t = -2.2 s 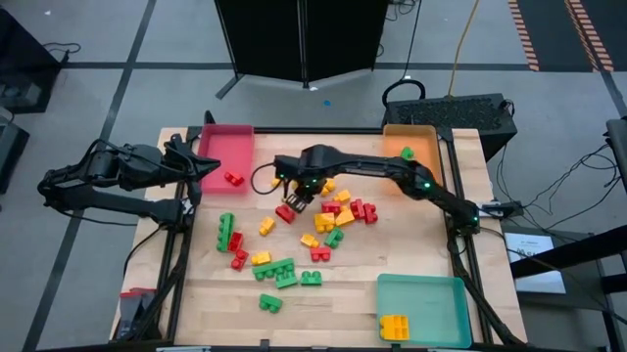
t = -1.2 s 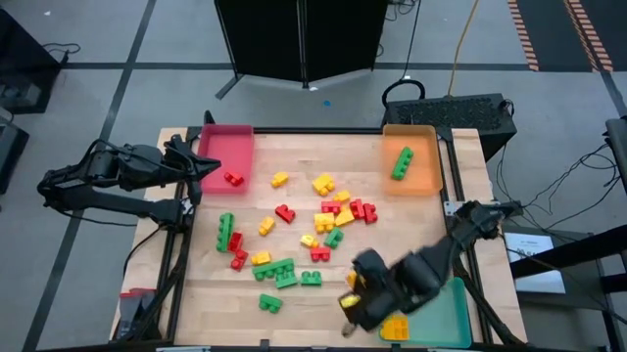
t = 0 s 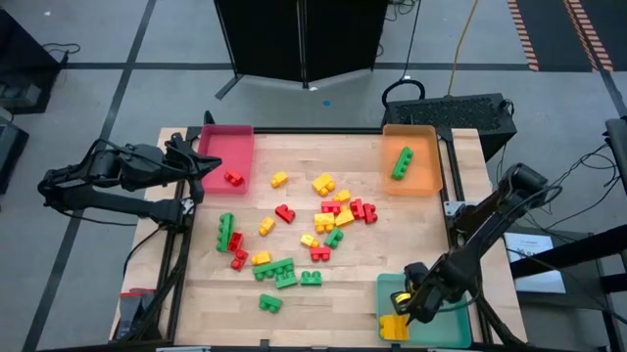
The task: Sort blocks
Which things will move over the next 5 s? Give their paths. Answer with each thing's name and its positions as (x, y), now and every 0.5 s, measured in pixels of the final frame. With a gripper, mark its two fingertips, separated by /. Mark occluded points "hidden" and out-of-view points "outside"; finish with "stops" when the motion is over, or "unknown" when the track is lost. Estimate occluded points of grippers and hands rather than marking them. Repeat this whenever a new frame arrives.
robot's right gripper: (412, 310)/(420, 308) (414, 314)/(432, 309) (392, 309)/(410, 306) (329, 234)/(342, 224) (308, 266)/(307, 246) (312, 288)/(311, 268) (307, 286)/(307, 266) (311, 278)/(312, 268) (317, 236)/(319, 226) (373, 150)/(381, 144) (392, 130)/(401, 127)

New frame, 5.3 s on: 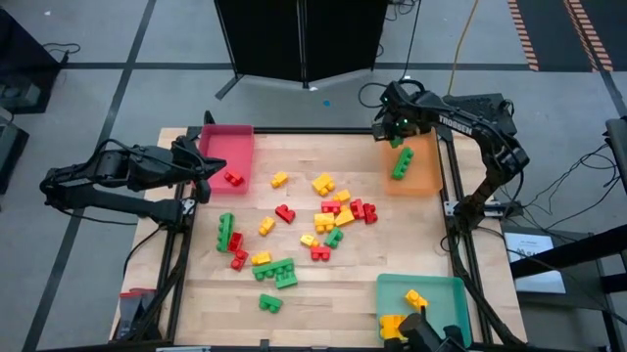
red block: (358, 209) (358, 209) (358, 209) (358, 209) (358, 209) (358, 209) hidden hidden hidden (335, 177) (320, 161)
red block: (370, 213) (370, 213) (370, 213) (370, 213) (370, 213) (370, 213) hidden hidden hidden (351, 205) (351, 205)
robot's left gripper: (226, 162)/(227, 164) (226, 162)/(227, 164) (226, 162)/(227, 164) (226, 162)/(227, 164) (226, 162)/(227, 164) (226, 162)/(227, 164) (226, 162)/(227, 164) (226, 162)/(227, 164) (226, 162)/(227, 164) (231, 162)/(232, 164) (263, 161)/(266, 173)
robot's right gripper: (388, 138)/(397, 137) (388, 140)/(400, 139) (375, 131)/(388, 129) (349, 165)/(356, 153) (372, 206)/(382, 196) (370, 206)/(382, 199) (364, 216)/(376, 209) (367, 224)/(378, 218) (367, 224)/(375, 220) (353, 204)/(361, 199) (315, 166)/(322, 157)

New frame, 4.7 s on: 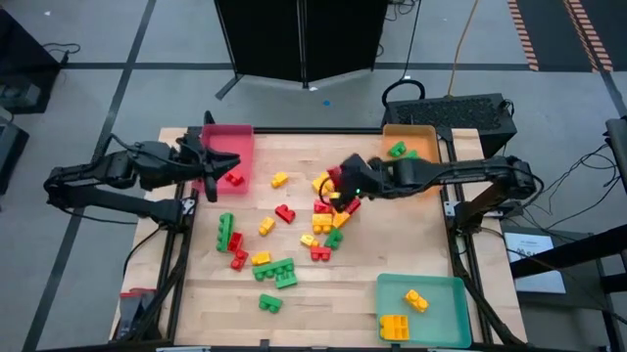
red block: (335, 177) (311, 151) (306, 159) (305, 161) (305, 160) (305, 161) (305, 162) (305, 162) (305, 164) (305, 166) (296, 157)
robot's left gripper: (241, 156)/(242, 161) (278, 161)/(279, 176) (292, 157)/(292, 172) (299, 160)/(297, 175) (306, 164)/(302, 180) (305, 151)/(302, 178) (306, 150)/(301, 177) (314, 151)/(309, 177) (311, 151)/(307, 170) (311, 154)/(308, 167) (309, 150)/(308, 163)
robot's right gripper: (335, 186)/(343, 179) (308, 162)/(314, 151) (302, 168)/(307, 156) (302, 169)/(307, 156) (303, 169)/(307, 156) (302, 172)/(307, 159) (302, 171)/(306, 158) (302, 171)/(306, 158) (301, 173)/(306, 160) (301, 177)/(305, 163) (312, 189)/(318, 169)

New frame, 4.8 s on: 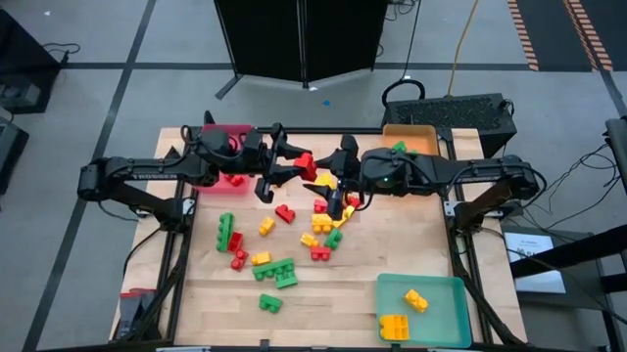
red block: (306, 167) (282, 142) (249, 145) (236, 151) (237, 155) (241, 159) hidden hidden hidden hidden hidden
robot's left gripper: (311, 155)/(309, 168) (284, 131)/(289, 140) (222, 134)/(232, 135) (221, 148)/(231, 149) (232, 150)/(241, 154) (243, 160)/(256, 164) (260, 156)/(267, 162) (256, 147)/(262, 154) stops
robot's right gripper: (304, 184)/(309, 165) (326, 194)/(332, 176) (326, 194)/(332, 176) (326, 194)/(332, 176) (332, 196)/(338, 179) (336, 200)/(341, 183) (354, 216)/(353, 200) (357, 216)/(352, 202) (356, 216)/(352, 202) (354, 215)/(349, 201) (356, 215)/(354, 207)

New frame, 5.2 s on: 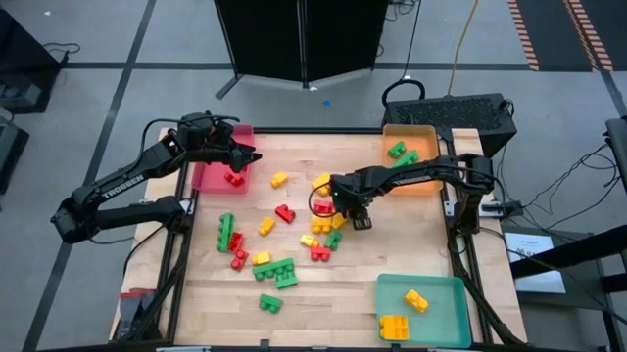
red block: hidden (320, 166) (312, 131) (305, 139) (297, 146) (294, 148) stops
robot's left gripper: (254, 150)/(261, 156) (260, 143)/(265, 151) (276, 136)/(274, 151) (293, 144)/(291, 161) (293, 143)/(291, 160) (294, 147)/(292, 165) (295, 147)/(293, 164) (296, 146)/(294, 163) (302, 151)/(301, 165) stops
robot's right gripper: (352, 213)/(350, 204) (315, 171)/(316, 161) (305, 137)/(307, 126) (298, 144)/(300, 134) (291, 149)/(292, 139) (286, 153)/(287, 143) stops

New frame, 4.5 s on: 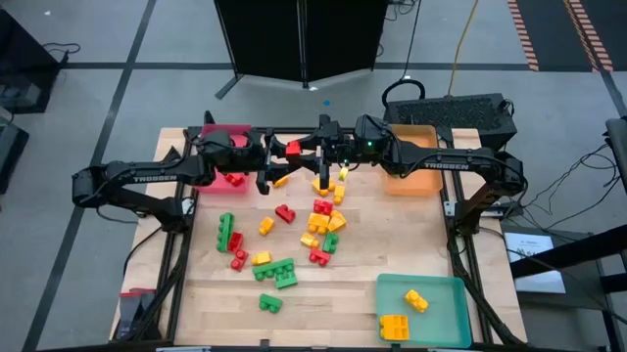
robot's left gripper: (302, 151)/(301, 165) (302, 153)/(301, 163) (302, 154)/(301, 164) (302, 154)/(301, 164) (302, 153)/(301, 163) (291, 136)/(293, 144) (278, 143)/(282, 149) (275, 143)/(284, 150) (277, 141)/(286, 148) (276, 148)/(286, 154) (282, 141)/(292, 147)
robot's right gripper: (286, 157)/(287, 146) (287, 156)/(287, 146) (287, 158)/(288, 148) (287, 161)/(288, 149) (288, 165)/(288, 148) (301, 152)/(304, 134) (312, 168)/(317, 152) (309, 184)/(314, 169) (311, 180)/(316, 165) stops

